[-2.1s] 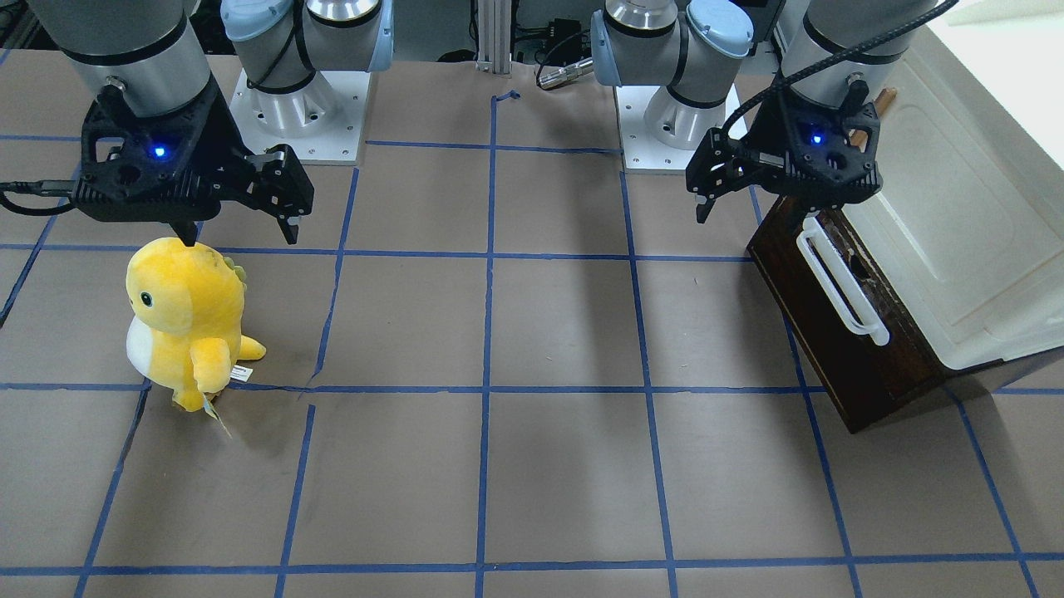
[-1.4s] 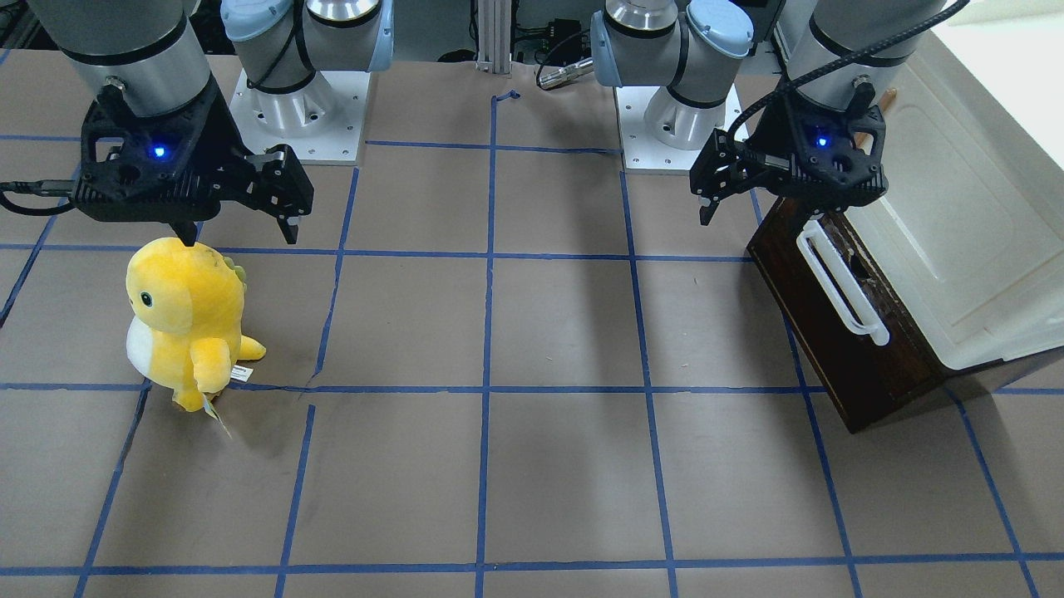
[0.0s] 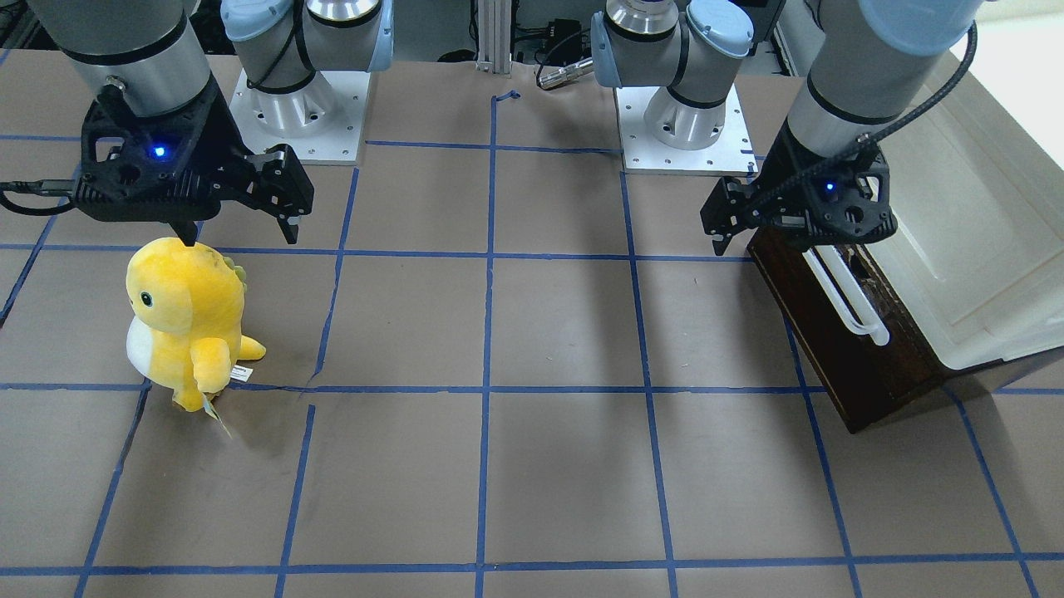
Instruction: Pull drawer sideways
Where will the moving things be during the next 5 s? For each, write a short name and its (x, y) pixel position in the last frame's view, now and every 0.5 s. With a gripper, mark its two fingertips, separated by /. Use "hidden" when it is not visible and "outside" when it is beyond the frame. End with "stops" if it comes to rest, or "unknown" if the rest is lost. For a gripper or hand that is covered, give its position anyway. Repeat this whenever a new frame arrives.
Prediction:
robot's left gripper: (795, 247)/(719, 251) (826, 262)/(753, 280) (846, 267)/(776, 294) (827, 281)/(768, 317) (817, 291)/(760, 327) (829, 302)/(768, 330) (829, 307)/(765, 328) (838, 295)/(774, 321) (836, 290)/(779, 320) (830, 287)/(778, 315) (838, 284)/(785, 313)

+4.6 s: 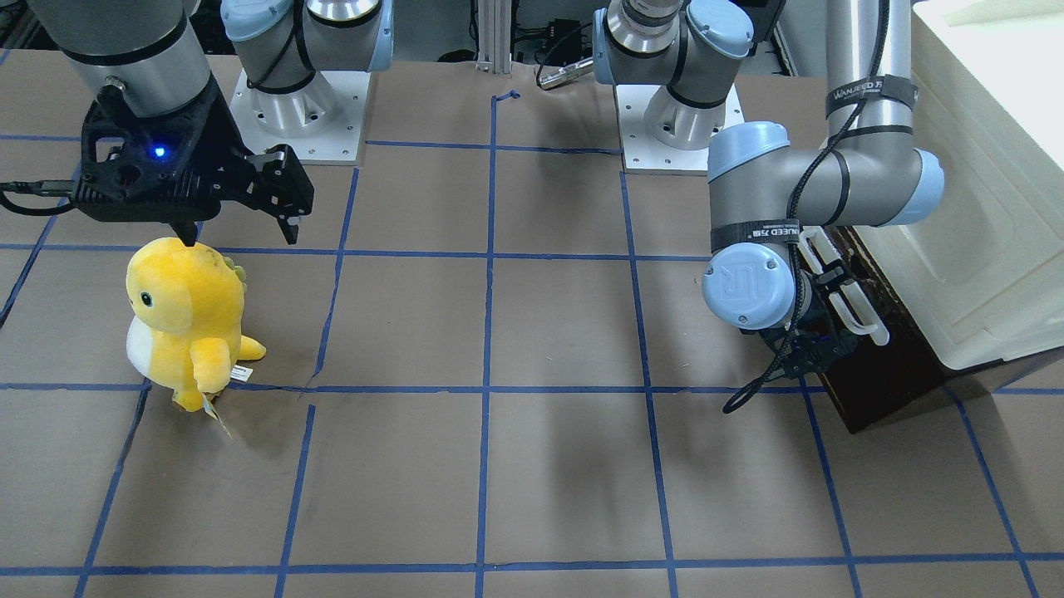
robot's left gripper: (830, 286)/(778, 314) (840, 283)/(788, 312) (848, 280)/(800, 309) (842, 283)/(799, 310) (836, 282)/(803, 303) (835, 281)/(806, 300) (833, 281)/(811, 294) (828, 278)/(818, 284) (829, 279)/(819, 285) (824, 282)/(815, 288) (817, 284)/(807, 290)

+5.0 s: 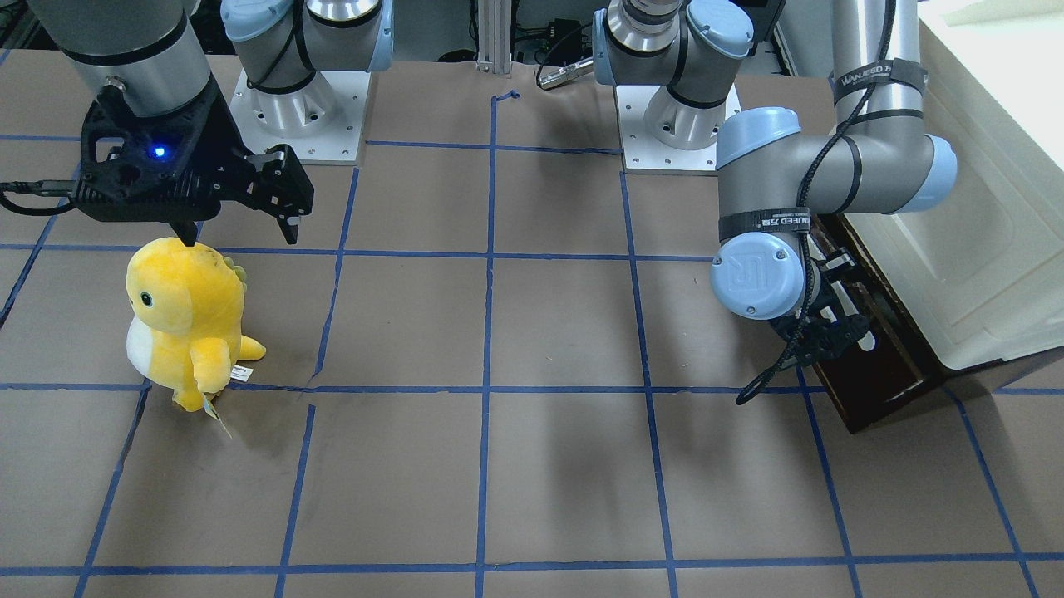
dark wooden drawer with white handle: (875, 292) (866, 295) (858, 297) (849, 299) (840, 301) (832, 303) (825, 305) stops
robot's left gripper: (817, 284)/(807, 290) (807, 289)/(797, 295) (795, 291)/(785, 297) (781, 296)/(771, 302) (773, 296)/(764, 302) (764, 299)/(754, 305) (753, 305)/(744, 310) (753, 304)/(736, 313) (766, 282)/(706, 315) (738, 273)/(668, 300) (721, 263)/(641, 272)

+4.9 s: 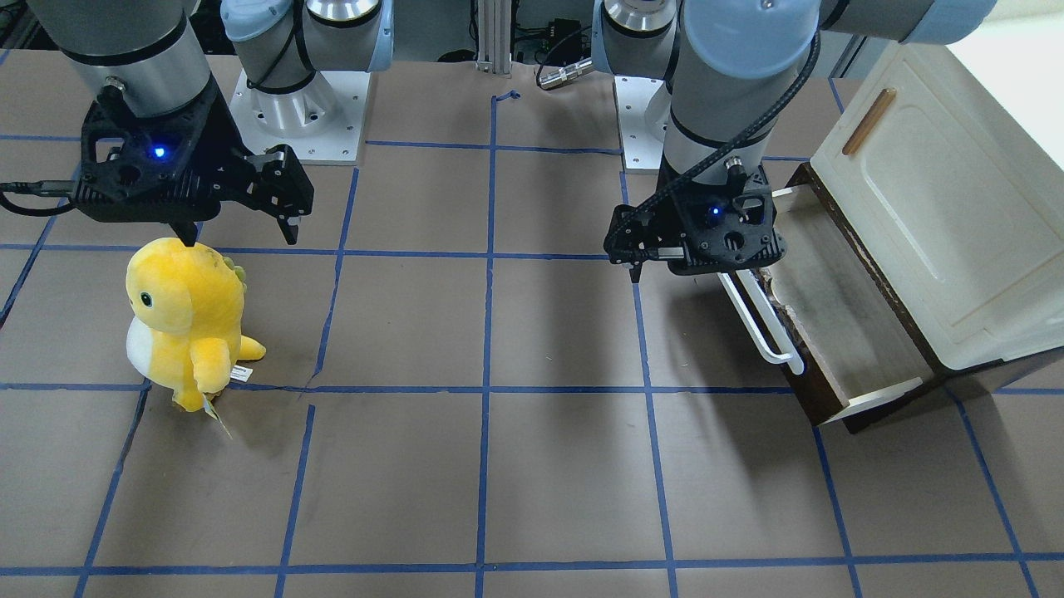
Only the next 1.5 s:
robot's left gripper: (718, 268)/(639, 278) (741, 244)/(657, 251) (771, 240)/(688, 237) (775, 231)/(693, 227)

